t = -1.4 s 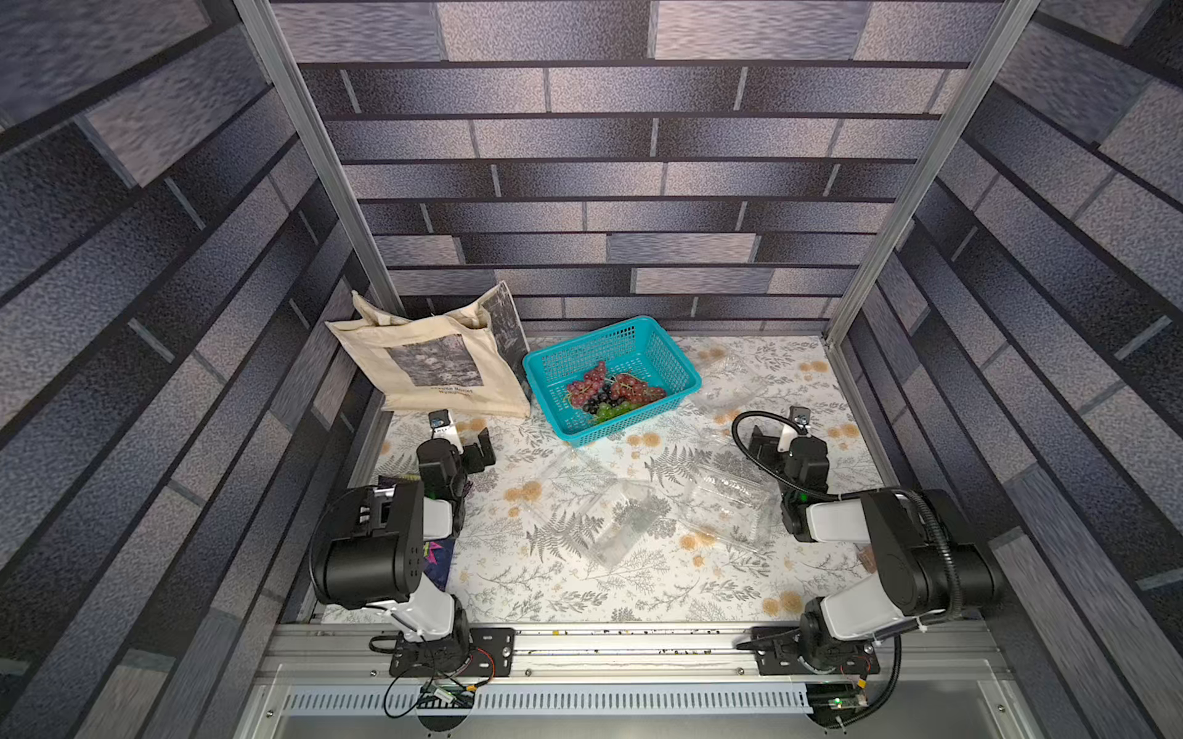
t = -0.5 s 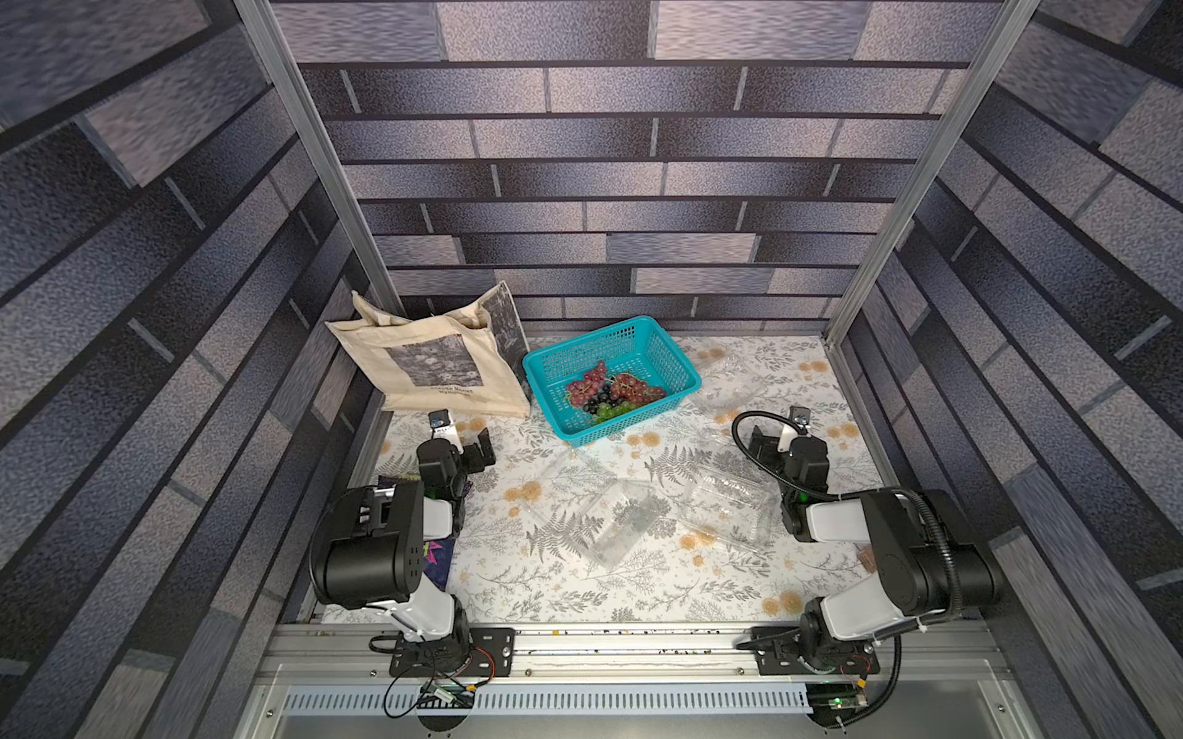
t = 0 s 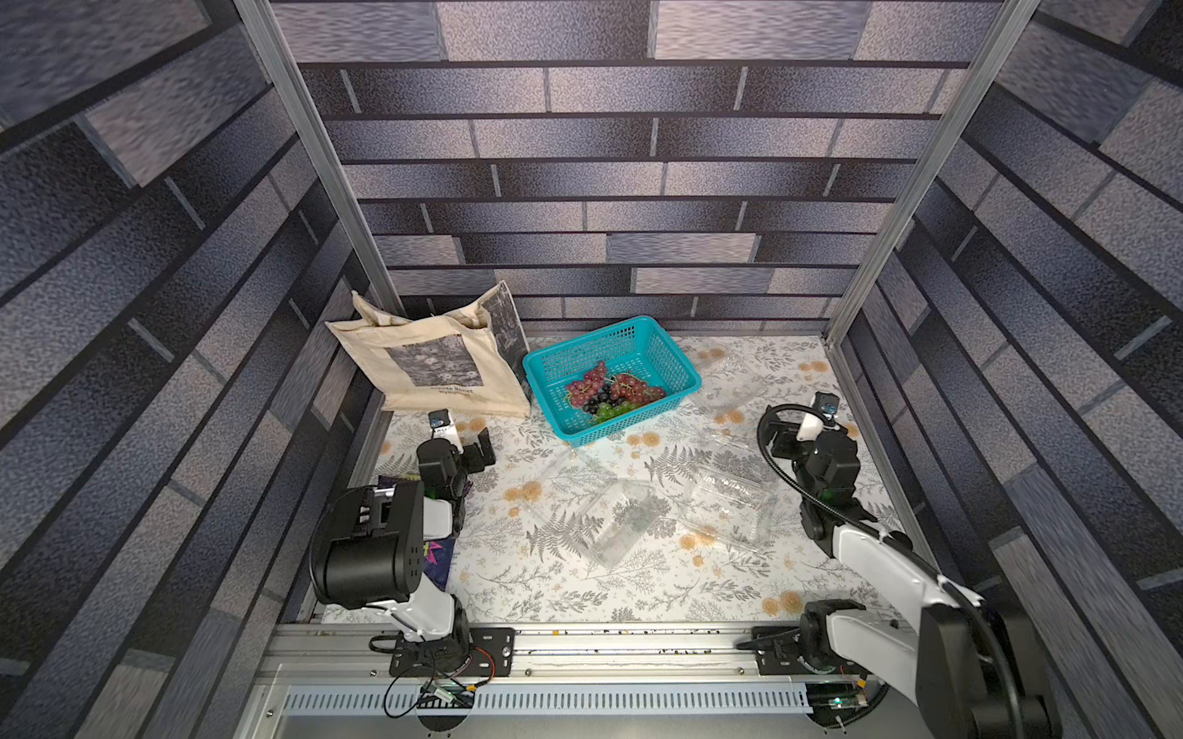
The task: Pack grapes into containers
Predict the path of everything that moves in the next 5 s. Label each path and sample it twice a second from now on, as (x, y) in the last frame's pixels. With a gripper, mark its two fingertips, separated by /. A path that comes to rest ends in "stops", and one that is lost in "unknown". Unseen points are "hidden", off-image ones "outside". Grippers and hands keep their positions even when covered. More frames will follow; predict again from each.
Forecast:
red grape bunch: (636, 390) (636, 390) (636, 390) (636, 390) hidden hidden hidden hidden (630, 371) (656, 374) (674, 382)
robot's left gripper: (445, 439)/(487, 431) (447, 439)/(488, 432) (422, 418)/(467, 401) (483, 397)/(520, 387) (522, 418)/(554, 400) (517, 442)/(551, 425) (518, 447)/(553, 430) (528, 452)/(564, 435) (540, 449)/(576, 432) (559, 437)/(593, 420) (567, 409)/(601, 392)
robot's right gripper: (770, 407)/(818, 415) (766, 411)/(801, 432) (716, 399)/(752, 411) (653, 381)/(694, 372) (601, 385)/(632, 367) (600, 384)/(622, 367) (600, 385)/(614, 372) (608, 370)/(610, 368) (617, 356)/(618, 355) (662, 326)/(663, 325) (670, 342)/(672, 342)

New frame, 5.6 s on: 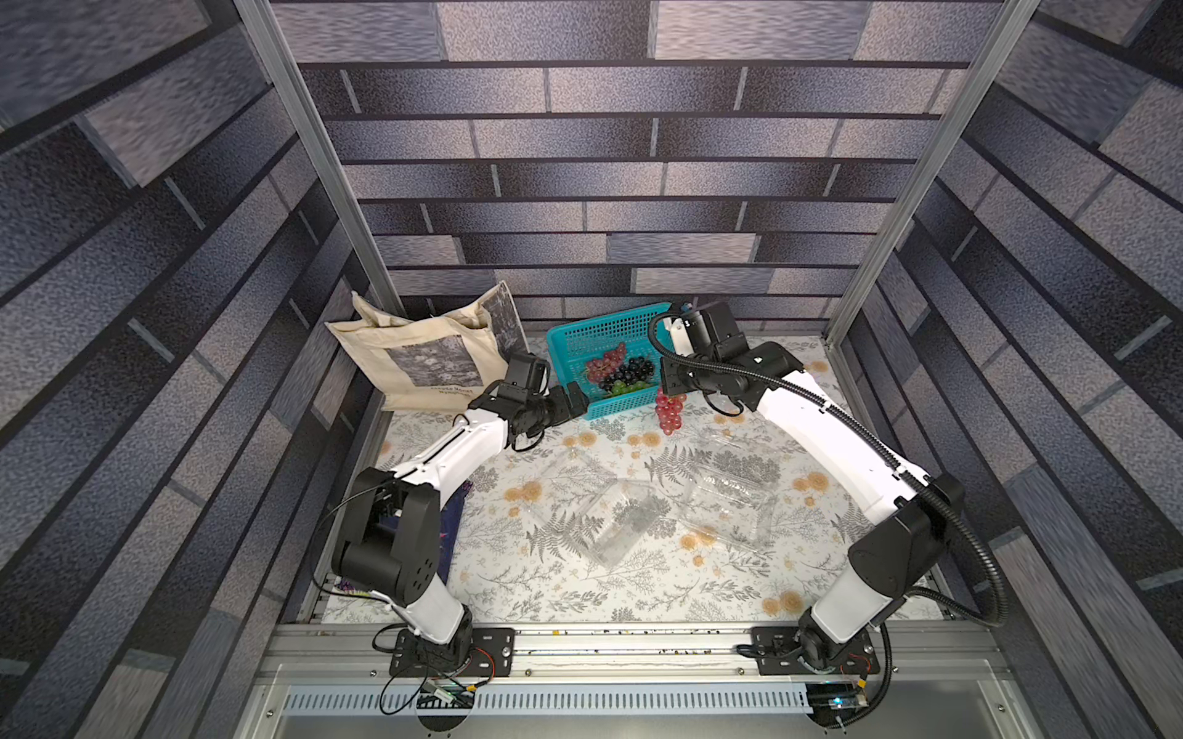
red grape bunch: (669, 410) (627, 445) (625, 453) (623, 446) (600, 448) (562, 479) (577, 512) (580, 511) (581, 500) stops
clear clamshell container: (606, 514) (606, 514) (606, 510) (573, 486) (561, 482) (555, 486) (566, 515) (569, 510) (574, 496) stops
robot's left gripper: (552, 419)/(589, 402) (563, 478)/(599, 459) (570, 471)/(601, 449) (536, 450)/(564, 424) (533, 438)/(559, 410) (490, 426)/(512, 393) (508, 452)/(534, 421) (515, 458)/(544, 429) (510, 463)/(539, 434) (508, 475)/(538, 445) (508, 487)/(537, 458)
robot's right gripper: (662, 372)/(664, 372) (628, 405)/(629, 405) (624, 418)/(625, 418) (619, 417)/(620, 416) (585, 402)/(586, 402) (552, 451)/(553, 450) (583, 484)/(584, 483) (599, 481)/(600, 480) (595, 467)/(605, 466) (581, 447)/(621, 440) (565, 394)/(605, 380)

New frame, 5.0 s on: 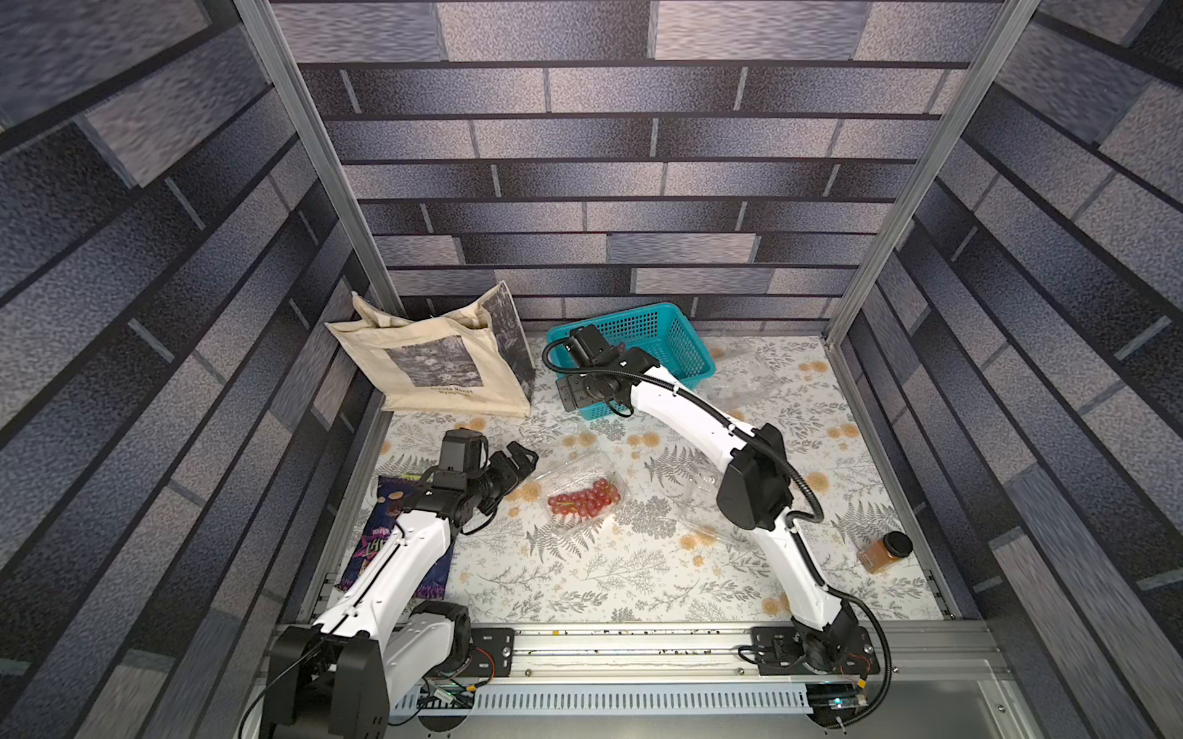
red grape bunch: (584, 499) (584, 499) (584, 499) (609, 487) (635, 475) (637, 474) (636, 475) (631, 475) (613, 475) (598, 475) (595, 477)
clear clamshell container: (577, 493) (577, 493) (577, 493) (599, 481) (622, 468) (624, 466) (623, 466) (620, 466) (603, 469) (589, 472) (586, 473)
robot's left gripper: (508, 487)/(537, 458) (509, 504)/(540, 474) (518, 507)/(551, 479) (549, 509)/(584, 486) (594, 493)/(631, 475) (540, 486)/(574, 462) (533, 493)/(567, 468) (528, 495)/(562, 469) (528, 495)/(561, 469) (495, 472)/(531, 444) (492, 440)/(530, 421)
robot's right gripper: (565, 394)/(605, 380) (570, 396)/(608, 379) (584, 383)/(623, 370) (618, 384)/(664, 374) (648, 433)/(693, 428) (658, 449)/(692, 450) (665, 451)/(686, 453) (662, 458)/(679, 459) (617, 439)/(634, 439) (615, 433)/(656, 432) (599, 467)/(640, 469)

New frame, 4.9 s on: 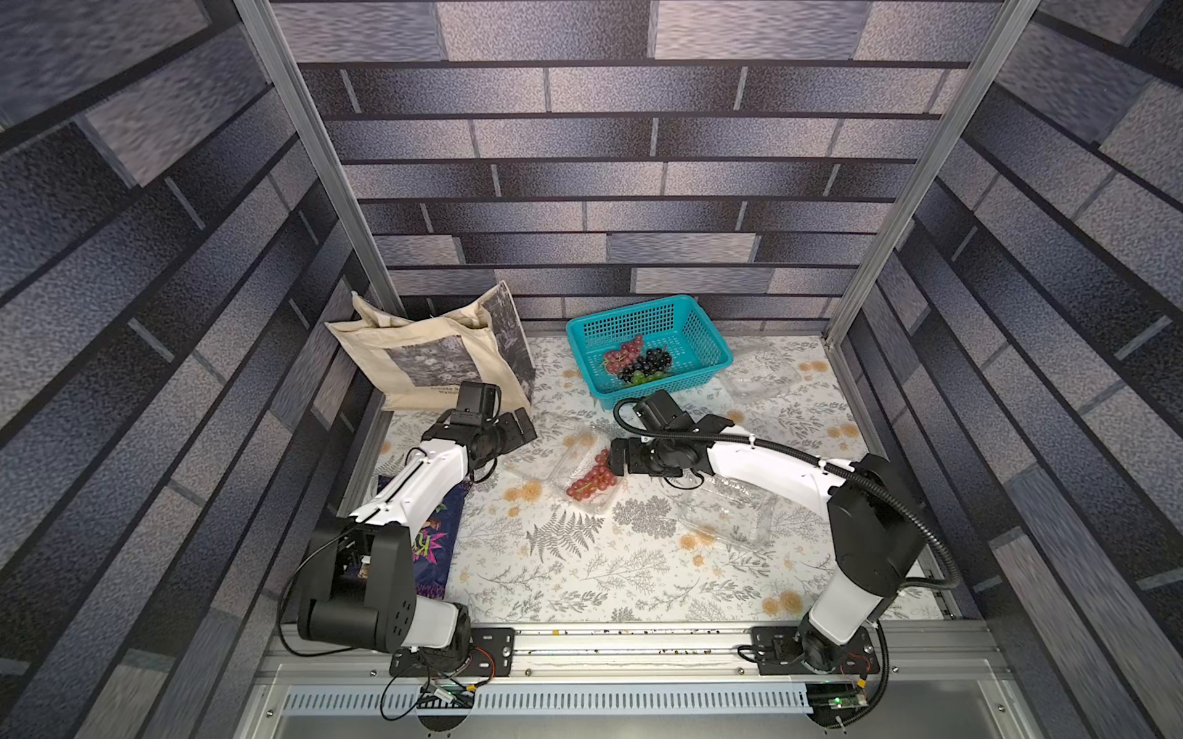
clear clamshell container: (586, 473) (586, 474) (585, 477) (587, 479) (593, 478) (598, 475) (605, 473) stops
robot's left gripper: (493, 448)/(531, 428) (502, 446)/(537, 429) (519, 440)/(554, 426) (522, 452)/(557, 439) (518, 455)/(553, 440) (522, 447)/(558, 433) (541, 436)/(579, 428) (563, 425)/(600, 420) (592, 429)/(628, 427) (609, 435)/(645, 433) (616, 443)/(651, 438)
robot's right gripper: (606, 465)/(647, 467) (593, 471)/(633, 474) (594, 479)/(634, 481) (590, 471)/(630, 472) (594, 461)/(635, 461) (592, 456)/(632, 457) (590, 451)/(630, 454) (600, 449)/(639, 455) (606, 445)/(643, 453) (628, 452)/(665, 462) (664, 443)/(699, 458)

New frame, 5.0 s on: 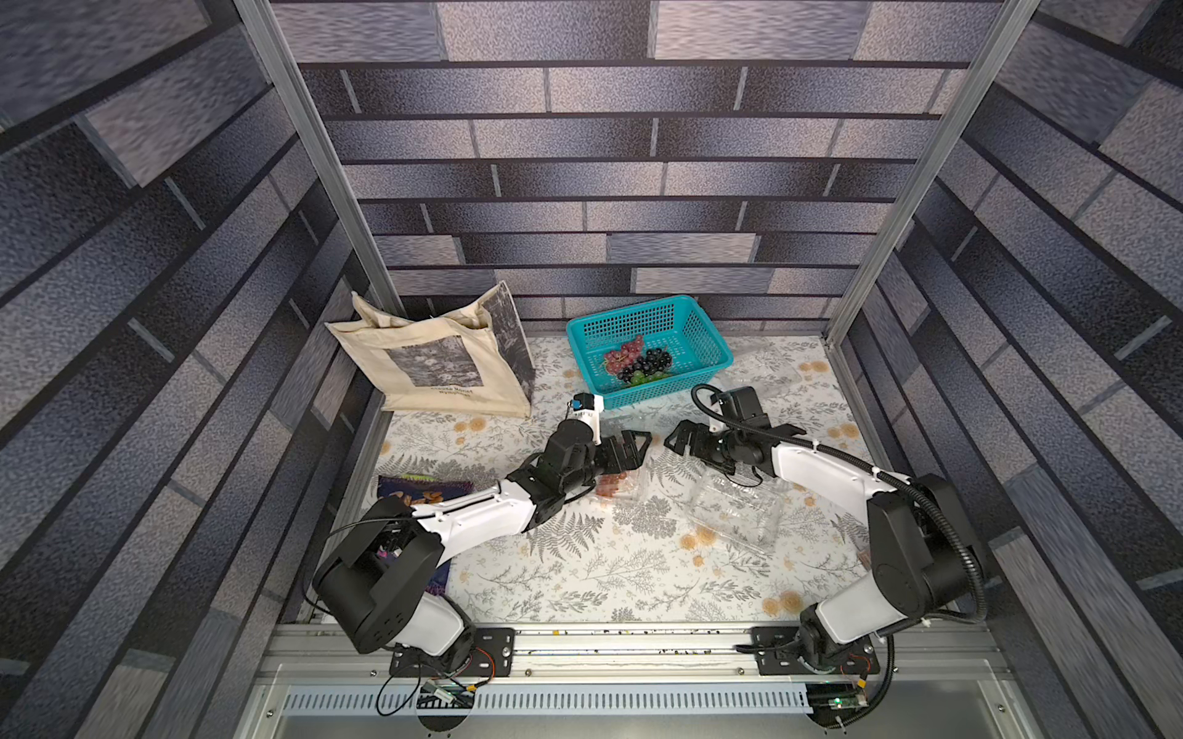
robot's left gripper: (616, 443)/(651, 438) (614, 460)/(649, 454) (616, 461)/(651, 455) (617, 463)/(652, 457) (616, 463)/(651, 458) (615, 464)/(649, 459) (604, 464)/(639, 457) (597, 462)/(632, 457) stops
robot's right gripper: (664, 443)/(699, 458) (658, 429)/(684, 442) (653, 425)/(668, 436) (650, 424)/(660, 434) (647, 427)/(654, 436) (642, 431)/(647, 437) stops

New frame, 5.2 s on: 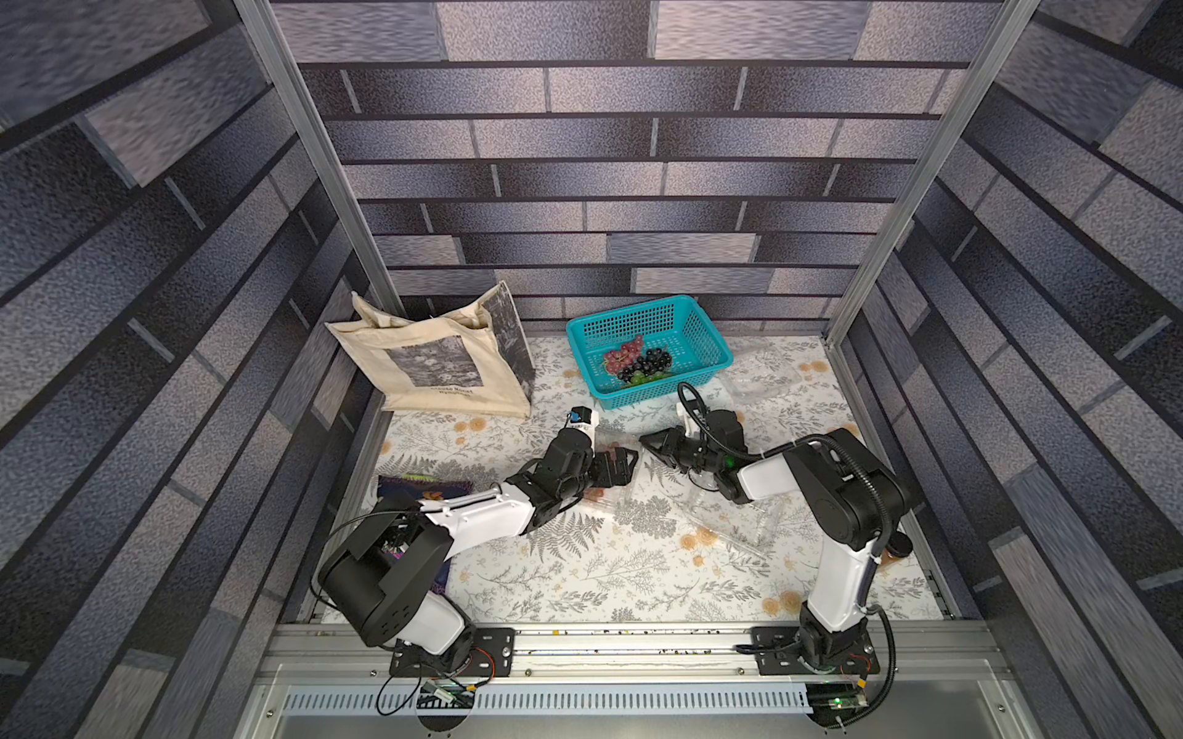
red grape bunch: (603, 477) (603, 477) (601, 477) (599, 475) (601, 471) (607, 465) (612, 459) (616, 451) (602, 449) (588, 451) (591, 454)
clear clamshell container: (606, 475) (606, 475) (604, 475) (603, 474) (604, 471) (609, 465) (613, 459) (617, 452) (603, 448) (590, 447) (593, 451)
robot's left gripper: (598, 457)/(635, 456) (597, 456)/(635, 455) (595, 456)/(633, 454) (587, 451)/(626, 451) (545, 480)/(582, 465) (566, 496)/(600, 476) (574, 465)/(605, 443) (561, 455)/(593, 434) (547, 484)/(579, 462) (535, 494)/(563, 468) (533, 489)/(558, 463)
robot's right gripper: (639, 440)/(641, 443) (639, 442)/(641, 445) (640, 445)/(641, 447) (641, 444)/(647, 451) (643, 435)/(664, 450) (638, 439)/(662, 452) (640, 446)/(666, 458) (645, 428)/(678, 435) (614, 431)/(647, 438) (598, 446)/(633, 456) (602, 441)/(637, 450)

